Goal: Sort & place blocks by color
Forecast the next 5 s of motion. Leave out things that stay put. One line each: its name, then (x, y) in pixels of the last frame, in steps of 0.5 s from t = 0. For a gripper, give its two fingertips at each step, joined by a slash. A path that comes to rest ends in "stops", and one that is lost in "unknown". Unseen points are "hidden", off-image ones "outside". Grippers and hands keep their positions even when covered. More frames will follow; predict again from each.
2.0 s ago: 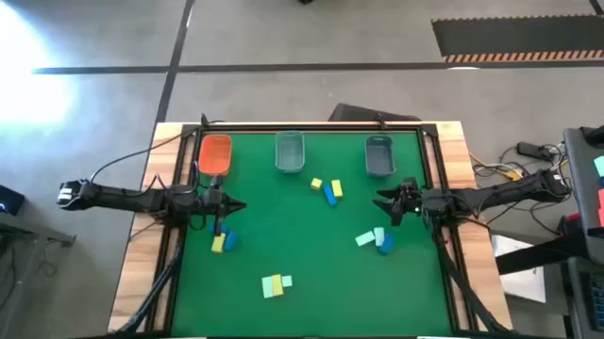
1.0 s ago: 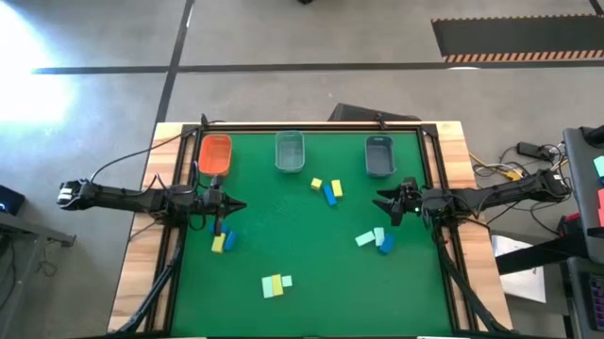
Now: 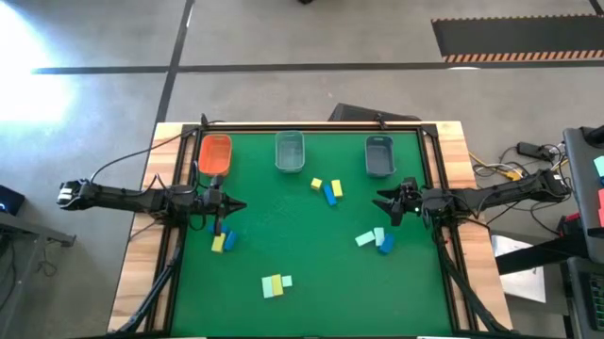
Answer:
robot's left gripper: (247, 208)/(247, 208) (247, 207)/(247, 207) (241, 185)/(241, 185) (228, 180)/(228, 180) (234, 179)/(234, 179) (238, 179)/(238, 179) (235, 169)/(235, 169) (221, 154)/(221, 154) (210, 150)/(210, 150) stops
robot's right gripper: (372, 203)/(377, 195) (373, 196)/(378, 188) (373, 193)/(379, 185) (373, 186)/(378, 179) (376, 175)/(381, 165) (360, 166)/(368, 154) (344, 170)/(352, 157) (330, 190)/(332, 175) (318, 185)/(323, 171) (313, 189)/(319, 175) (314, 188)/(319, 178)

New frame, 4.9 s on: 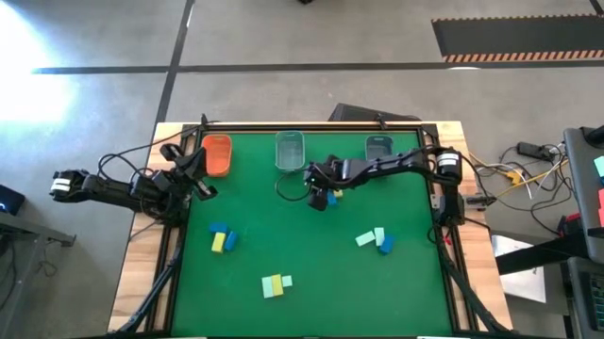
robot's left gripper: (213, 152)/(213, 152) (213, 152)/(213, 152) (213, 152)/(213, 152) (213, 152)/(213, 152) (213, 152)/(213, 152) (212, 151)/(212, 151) (220, 154)/(220, 154) (256, 160)/(256, 160) (264, 200)/(264, 200) (237, 240)/(237, 240) (227, 237)/(235, 242)
robot's right gripper: (314, 189)/(319, 178) (315, 187)/(317, 182) (329, 165)/(333, 161) (371, 146)/(377, 145) (374, 151)/(380, 151) (370, 150)/(380, 149) (363, 149)/(371, 146) (341, 154)/(347, 146) (339, 152)/(344, 144) stops

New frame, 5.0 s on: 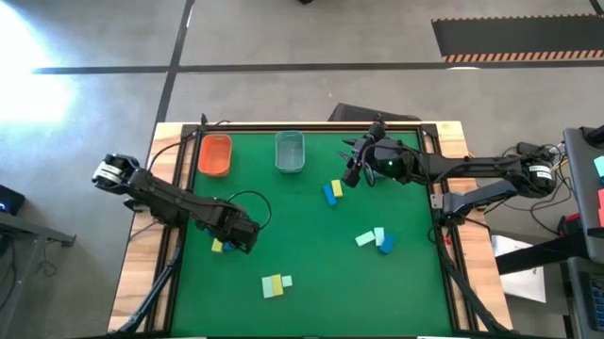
long blue block: (230, 240) (230, 240) (230, 240) (240, 230) (261, 205) (293, 151) (291, 139) stops
robot's left gripper: (227, 237)/(235, 242) (228, 235)/(237, 240) (231, 236)/(239, 241) (240, 236)/(245, 240) (267, 198)/(271, 203) (297, 142)/(301, 148) (285, 135)/(290, 139) (287, 136)/(293, 141) (289, 137)/(295, 142) stops
robot's right gripper: (337, 150)/(342, 142) (338, 151)/(343, 142) (338, 151)/(343, 143) (338, 152)/(343, 143) (343, 154)/(347, 146) (354, 155)/(357, 147) stops

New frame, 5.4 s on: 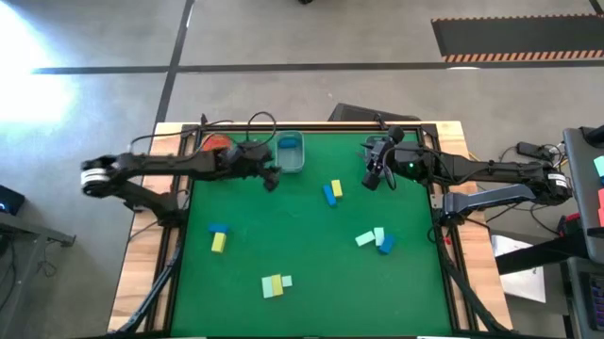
long yellow block: (219, 243) (219, 243) (219, 243) (219, 243) (219, 243) (220, 244) (222, 245) (260, 220) (294, 197) (302, 189) (305, 185)
robot's left gripper: (273, 161)/(280, 169) (232, 210)/(240, 216) (219, 243)/(229, 248) (214, 241)/(225, 246) (211, 238)/(226, 246) (213, 239)/(227, 247) (220, 243)/(226, 246) (256, 220)/(260, 226) (301, 195)/(302, 203) (306, 181)/(308, 190) (309, 181)/(311, 190)
robot's right gripper: (357, 153)/(360, 146) (357, 153)/(360, 146) (357, 153)/(360, 147) (357, 154)/(360, 147) (357, 154)/(360, 147) (357, 154)/(360, 147) (356, 158)/(360, 151) (345, 175)/(346, 168) (333, 193)/(332, 182) (313, 196)/(311, 177) (307, 194)/(306, 178)

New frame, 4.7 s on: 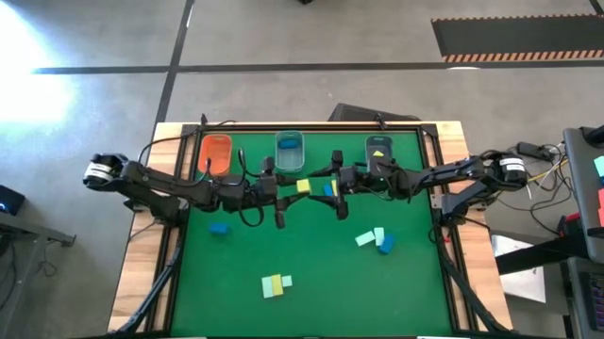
long yellow block: (303, 186) (306, 184) (305, 185) (333, 160) hidden hidden hidden hidden hidden hidden hidden
robot's left gripper: (307, 182)/(309, 191) (309, 179)/(311, 188) (308, 176)/(311, 190) (288, 165)/(295, 183) (283, 159)/(291, 177) (280, 156)/(288, 175) (280, 156)/(288, 175) (280, 157)/(288, 175) (279, 162)/(287, 180) stops
robot's right gripper: (309, 196)/(308, 177) (307, 192)/(307, 180) (308, 191)/(307, 183) (339, 165)/(341, 159) (385, 149)/(389, 144) (389, 151)/(391, 145) (383, 151)/(385, 145) (383, 149)/(386, 139) (367, 159)/(372, 153) (364, 214)/(365, 205) (372, 244)/(370, 230)

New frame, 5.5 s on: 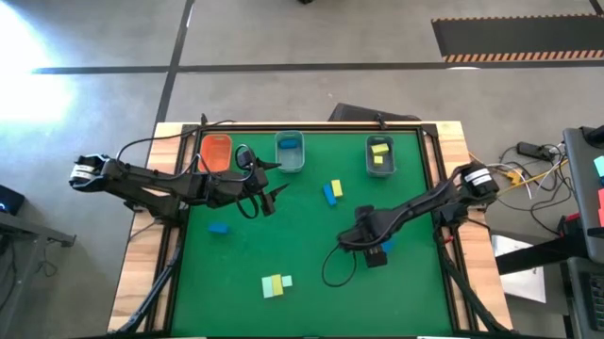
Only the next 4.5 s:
mint green block: hidden hidden hidden (311, 184) (311, 186) (311, 186) (299, 176) hidden (215, 147) (214, 155)
robot's left gripper: (282, 165)/(289, 183) (282, 165)/(289, 183) (291, 180)/(294, 199) (298, 178)/(301, 198) (311, 176)/(315, 195) (317, 181)/(319, 191) (314, 178)/(317, 186) (258, 137)/(264, 142) (221, 136)/(227, 138) (212, 153)/(219, 154)
robot's right gripper: (368, 246)/(365, 233) (367, 243)/(365, 237) (329, 217)/(328, 211) (311, 189)/(311, 183) (311, 191)/(311, 184) (311, 191)/(311, 184) (311, 191)/(312, 177) (326, 172)/(332, 156) (327, 174)/(332, 160) (328, 176)/(333, 162)

